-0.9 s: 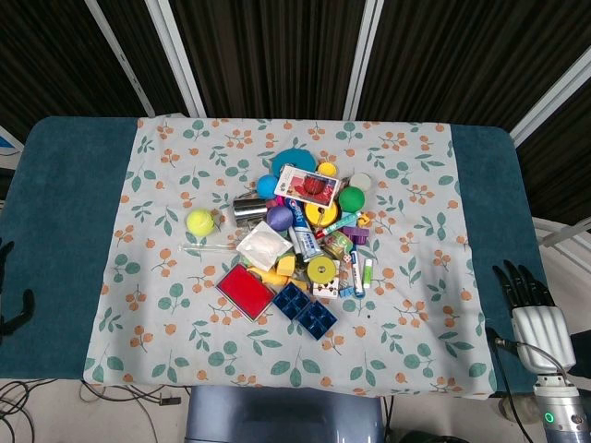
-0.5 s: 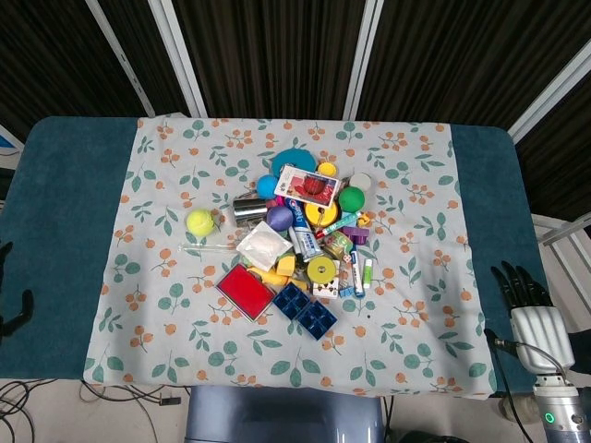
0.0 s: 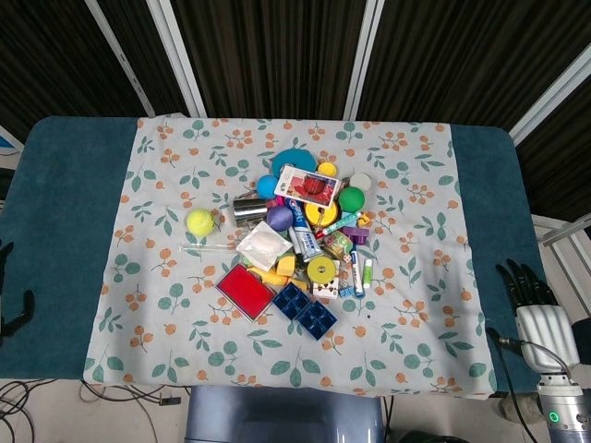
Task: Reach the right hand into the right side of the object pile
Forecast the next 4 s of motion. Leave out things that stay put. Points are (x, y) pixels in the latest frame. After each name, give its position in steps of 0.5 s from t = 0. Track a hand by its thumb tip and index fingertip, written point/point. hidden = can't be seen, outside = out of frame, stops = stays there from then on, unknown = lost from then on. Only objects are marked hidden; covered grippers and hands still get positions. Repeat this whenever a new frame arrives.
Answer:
right robot hand: (489, 328)/(498, 266) (476, 316)/(477, 250) (430, 265)/(427, 203) (387, 228)/(383, 174) (357, 219)/(354, 175) (346, 214)/(344, 180) (344, 212)/(340, 183) (346, 209)/(341, 180) (344, 205)/(335, 170)

